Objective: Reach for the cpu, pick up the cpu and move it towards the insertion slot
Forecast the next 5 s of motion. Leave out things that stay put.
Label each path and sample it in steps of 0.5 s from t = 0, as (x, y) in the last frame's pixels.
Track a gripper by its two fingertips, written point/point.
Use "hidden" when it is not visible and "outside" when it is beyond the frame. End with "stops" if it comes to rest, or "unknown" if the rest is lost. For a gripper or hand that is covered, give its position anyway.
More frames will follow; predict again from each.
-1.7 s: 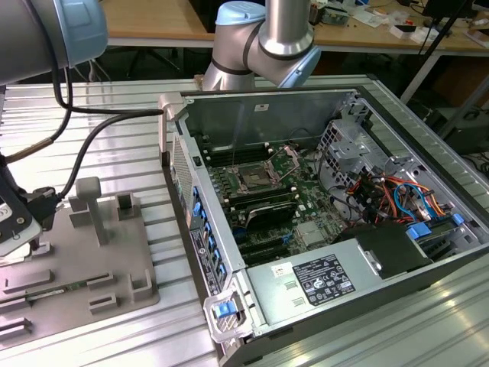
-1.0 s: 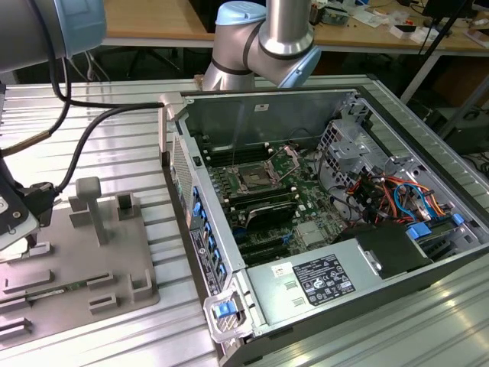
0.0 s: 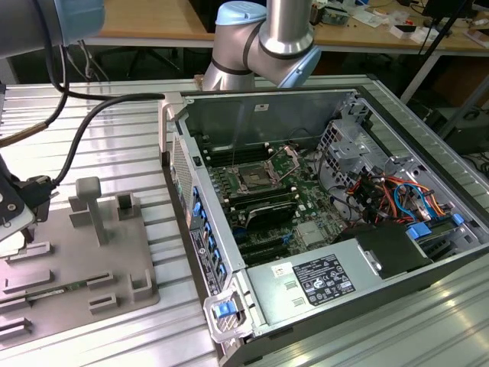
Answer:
silver square CPU: (5, 242) (2, 235) (1, 229) (1, 224) (0, 218) (0, 212) (0, 206) (0, 204) (0, 201) (0, 198) (0, 195)
gripper: (23, 240)/outside (21, 237)/outside (16, 225)/outside (13, 214)/outside (12, 212)/outside (11, 209)/outside (11, 207)/outside (10, 203)/outside (9, 200)/outside (8, 197)/outside (6, 195)/outside

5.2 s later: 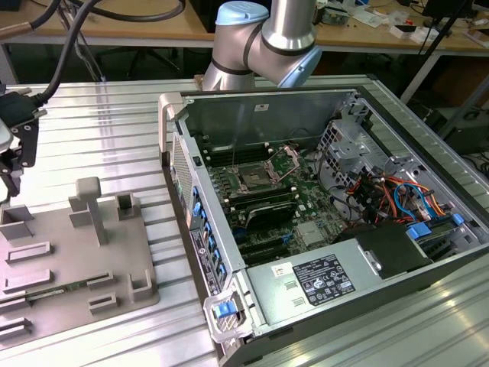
silver square CPU: (0, 194) (0, 193) (0, 191) (0, 190) (0, 189) (0, 188) (0, 186) (0, 185) (0, 183) (2, 182) (5, 180)
gripper: (6, 194)/outside (5, 192)/outside (3, 190)/outside (3, 190)/outside (6, 190)/outside (6, 188)/outside (5, 186)/outside (8, 186)/outside (15, 185)/outside (23, 184)/outside (26, 182)/outside

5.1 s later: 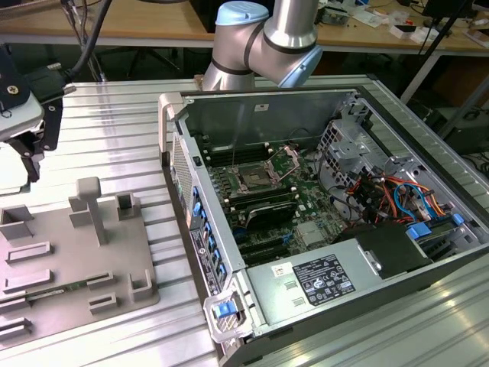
silver square CPU: (4, 178) (2, 174) (1, 169) (0, 164) (0, 156) (15, 153) (34, 149) (56, 145) (74, 142) (91, 138) (110, 134)
gripper: (25, 181)/outside (23, 176)/outside (20, 170)/outside (19, 166)/outside (16, 158)/outside (30, 155)/outside (51, 152)/outside (75, 148)/(25, 154) (92, 145)/(44, 150) (108, 141)/(63, 147) (121, 137)/(77, 142)

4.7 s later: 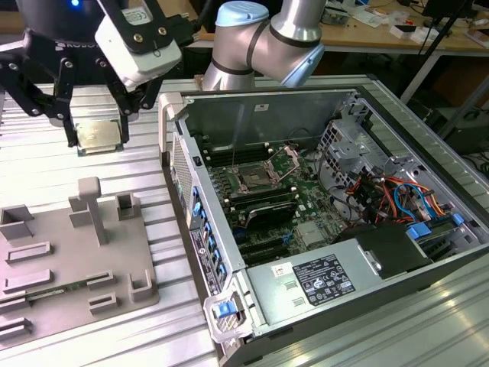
silver square CPU: (99, 137) (118, 131) (136, 126) (153, 121) (168, 116) (181, 112) (195, 107) (206, 104) (216, 100) (229, 97) (244, 95)
gripper: (113, 140)/(68, 145) (127, 135)/(84, 140) (148, 129)/(108, 133) (162, 124)/(124, 128) (177, 119)/(141, 122) (191, 114)/(157, 117) (204, 109)/(171, 112) (211, 106)/(180, 108) (220, 103)/(190, 105) (231, 99)/(202, 101) (244, 97)/(216, 99)

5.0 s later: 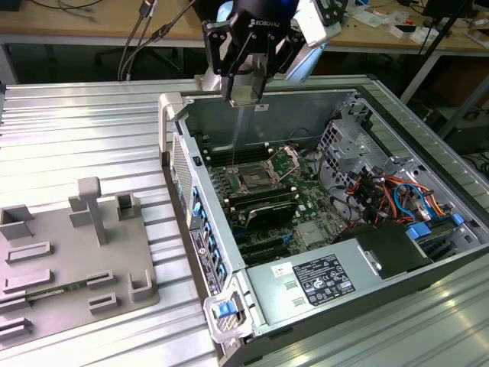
silver square CPU: (244, 95) (257, 93) (270, 91) (281, 89) (287, 87) (295, 85) (301, 83) stops
gripper: (244, 97)/(216, 99) (261, 94)/(234, 96) (272, 92)/(247, 94) (281, 90)/(257, 92) (289, 88)/(266, 89) (297, 86)/(275, 87) (302, 84)/(280, 85) stops

